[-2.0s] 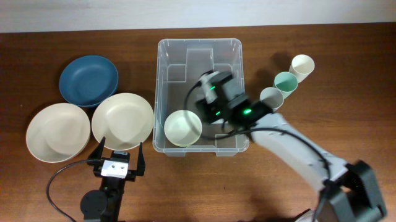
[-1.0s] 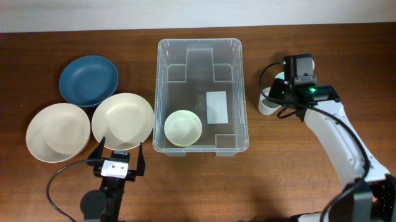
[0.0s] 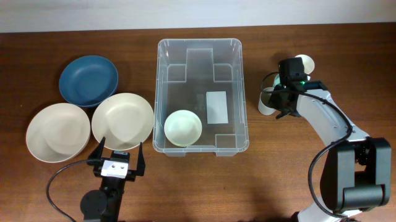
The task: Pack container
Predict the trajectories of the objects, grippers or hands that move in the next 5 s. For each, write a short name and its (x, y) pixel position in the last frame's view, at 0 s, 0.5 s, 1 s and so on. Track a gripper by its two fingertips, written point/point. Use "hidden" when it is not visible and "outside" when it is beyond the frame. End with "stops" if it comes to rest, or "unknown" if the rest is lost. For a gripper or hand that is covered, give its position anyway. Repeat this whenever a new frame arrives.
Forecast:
grey cup: (270, 101) (270, 101) (270, 101) (270, 101) (270, 102) (272, 93) (233, 120) (231, 128) (228, 131) (224, 132) (221, 132)
robot's right gripper: (279, 102)/(289, 106) (277, 102)/(285, 106) (277, 103)/(283, 105) (276, 103)/(281, 106) (278, 107)/(278, 107) (283, 94)/(283, 94) (242, 115)/(242, 115) (241, 122)/(241, 122) (238, 127)/(238, 127) (235, 126)/(236, 125) (227, 124)/(232, 122)

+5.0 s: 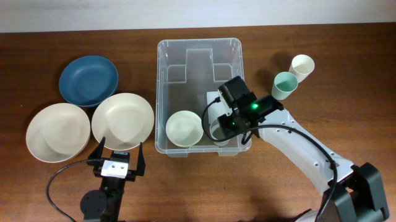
green cup: (285, 86) (285, 86) (285, 86) (285, 86) (285, 86) (282, 88) (262, 76) (233, 109) (225, 118) (224, 121) (225, 123)
robot's right gripper: (227, 124)/(232, 122) (223, 93)/(234, 89) (289, 71)/(304, 74) (291, 75)/(303, 81) (284, 87)/(295, 93) (288, 95)/(288, 95) (267, 77)/(267, 77) (234, 110)/(234, 110) (232, 116)/(232, 116) (231, 117)/(231, 117) (230, 121)/(236, 117)

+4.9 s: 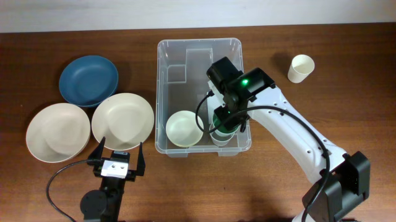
green cup: (225, 121) (223, 127) (221, 130) stops
cream cup: (301, 68) (301, 68) (301, 68) (301, 68) (301, 68) (300, 69) (297, 71) (287, 68) (254, 88) (225, 115) (225, 117)
robot's right gripper: (233, 119)/(233, 119) (225, 113)/(235, 107) (261, 63)/(280, 62) (332, 51)/(351, 58) (311, 63)/(327, 70) (298, 70)/(312, 76) (303, 74)/(303, 74) (301, 72)/(301, 72) (262, 87)/(262, 87) (230, 116)/(231, 116) (231, 114)/(231, 114)

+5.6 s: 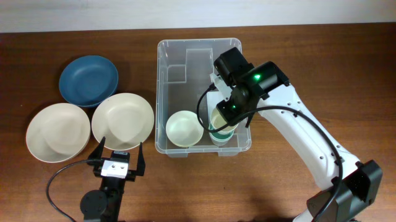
robot's left gripper: (105, 137)/(140, 143) (105, 137)/(140, 143) (105, 137)/(140, 143) (105, 137)/(140, 143) (96, 131)/(134, 135) (52, 95)/(103, 96) (74, 63)/(117, 68) (23, 125)/(50, 99) (23, 161)/(39, 131) (31, 168)/(45, 142) (37, 167)/(48, 149)
robot's right gripper: (231, 114)/(234, 112) (230, 98)/(244, 92) (289, 79)/(322, 84) (301, 79)/(334, 86) stops

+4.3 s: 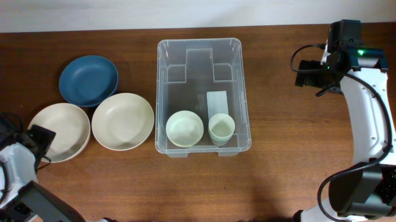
large cream bowl: (58, 133) (58, 133) (58, 133) (58, 133) (54, 131) (50, 133) (88, 82) (146, 56) (200, 65) (209, 69) (212, 73)
robot's left gripper: (32, 165)/(47, 137) (34, 171)/(49, 146) (38, 163)/(46, 151) (39, 164)/(46, 151) (41, 158)/(41, 157) (34, 159)/(34, 158) (11, 115)/(12, 115) (128, 57)/(128, 57) (171, 67)/(172, 67) (179, 70)/(180, 70) (180, 67)/(180, 67)

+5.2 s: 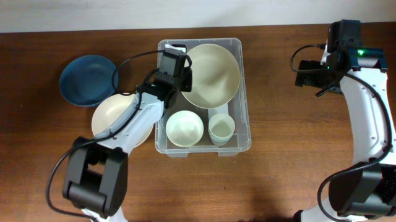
large cream bowl: (210, 76) (204, 86) stops
large blue bowl: (88, 81) (88, 81) (88, 81) (88, 81) (88, 81) (95, 81) (81, 74) (127, 46) (189, 56) (203, 73) (203, 88)
large cream bowl: (123, 121) (123, 121) (123, 121) (123, 121) (123, 121) (129, 135) (131, 139) stops
robot's left gripper: (181, 71)/(182, 71) (174, 68)/(188, 69) (102, 56)/(130, 49) (42, 92)/(65, 75) (72, 110)/(88, 95) (79, 100)/(79, 100) (64, 99)/(64, 99) (96, 52)/(96, 52) (168, 61)/(168, 61) (173, 67)/(173, 67) (166, 64)/(172, 64)

